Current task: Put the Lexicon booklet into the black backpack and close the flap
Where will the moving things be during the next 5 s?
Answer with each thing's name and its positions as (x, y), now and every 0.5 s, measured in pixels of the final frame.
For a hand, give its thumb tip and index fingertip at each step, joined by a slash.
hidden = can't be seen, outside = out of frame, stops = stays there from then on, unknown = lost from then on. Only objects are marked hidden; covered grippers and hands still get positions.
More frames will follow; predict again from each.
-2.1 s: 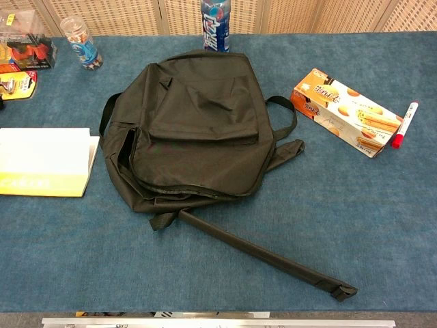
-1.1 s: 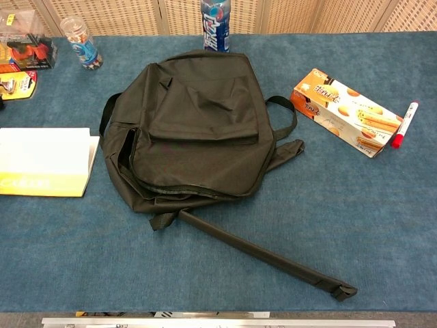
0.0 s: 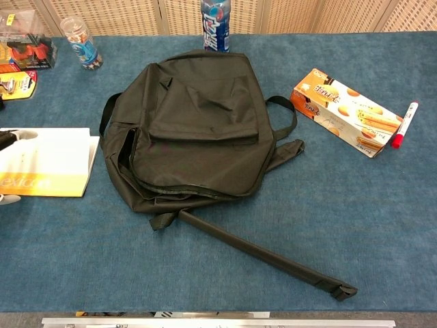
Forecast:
white and yellow Lexicon booklet: (42, 162) (43, 162) (44, 163) (45, 162) (45, 150) (46, 130) (47, 117) (47, 112) (46, 110) (46, 107) (45, 103)
left robot hand: (19, 198)/(36, 135) (30, 199)/(48, 140) (33, 199)/(52, 142) (35, 196)/(53, 140) (36, 182)/(49, 133) (34, 154)/(39, 127) (34, 135)/(35, 120) (37, 129)/(35, 118) (35, 127)/(30, 119) (32, 121)/(29, 114) (29, 113)/(26, 107)

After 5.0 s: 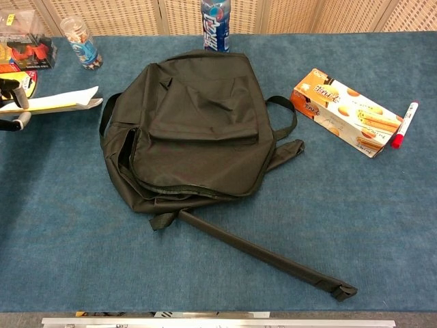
white and yellow Lexicon booklet: (45, 103) (44, 98) (44, 94) (43, 100) (33, 106) (31, 113) (29, 117) (29, 117) (38, 115) (53, 114) (72, 113)
black backpack: (188, 133) (188, 133) (188, 133) (188, 133) (188, 133) (188, 133) (188, 133) (187, 133) (180, 127) (168, 118) (143, 109)
left robot hand: (29, 113)/(26, 107) (10, 96)/(8, 88) outside outside outside outside outside outside outside outside (28, 111)/(29, 102)
right robot hand: outside outside outside (357, 135)/(339, 47) (259, 172)/(232, 100) (210, 190)/(185, 127) (195, 180)/(176, 132) (200, 139)/(193, 102) (184, 95)/(188, 65) (150, 59)/(162, 37) (131, 34)/(146, 16)

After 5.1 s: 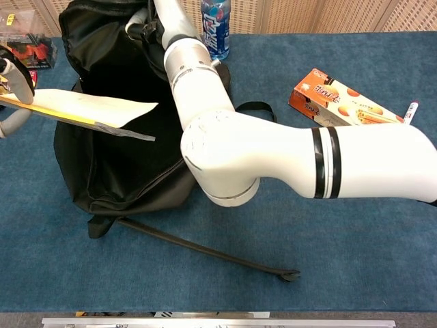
white and yellow Lexicon booklet: (76, 113) (87, 115) (92, 113) (104, 117) (111, 114) (108, 110) (106, 109) (115, 112) (124, 118) (129, 122) (132, 124)
black backpack: (138, 107) (138, 105) (137, 105) (131, 104) (127, 104) (126, 103) (125, 101) (125, 102) (127, 102) stops
left robot hand: (28, 111)/(29, 102) (50, 118)/(50, 110) (57, 115)/(57, 105) (76, 118)/(76, 108) (82, 113)/(82, 105) (71, 109)/(71, 101) (69, 109)/(68, 100) (87, 114)/(86, 106) (101, 122)/(100, 114) (106, 130)/(105, 122) (110, 132)/(108, 121)
right robot hand: (128, 29)/(143, 12) (131, 23)/(147, 6) (122, 29)/(139, 14) (119, 20)/(136, 7) (119, 15)/(136, 3) (119, 14)/(137, 2) (118, 15)/(136, 4) stops

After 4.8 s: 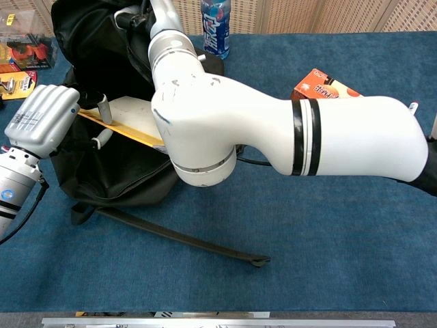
white and yellow Lexicon booklet: (131, 124) (132, 125) (137, 132) (139, 136) (140, 139) (140, 139) (140, 139) (140, 140) (141, 141) hidden hidden
black backpack: (130, 102) (131, 103) (131, 104) (130, 107) (130, 112) (130, 113) (132, 113) (131, 115) (136, 121) (143, 130) (143, 130)
left robot hand: (110, 131)/(109, 123) (111, 133)/(108, 118) (92, 141)/(91, 85) (62, 145)/(57, 72) (42, 146)/(33, 70) (36, 141)/(25, 64) (36, 140)/(25, 64) (29, 138)/(17, 62) (24, 140)/(12, 64) (17, 138)/(3, 62) (14, 136)/(0, 61)
right robot hand: (115, 17)/(134, 7) (116, 17)/(134, 7) (120, 18)/(138, 7) (113, 31)/(135, 10) (88, 57)/(121, 13) (85, 70)/(113, 22) (96, 66)/(124, 17) (90, 87)/(108, 26) (116, 93)/(119, 39) (134, 104)/(129, 43) (215, 73)/(204, 10)

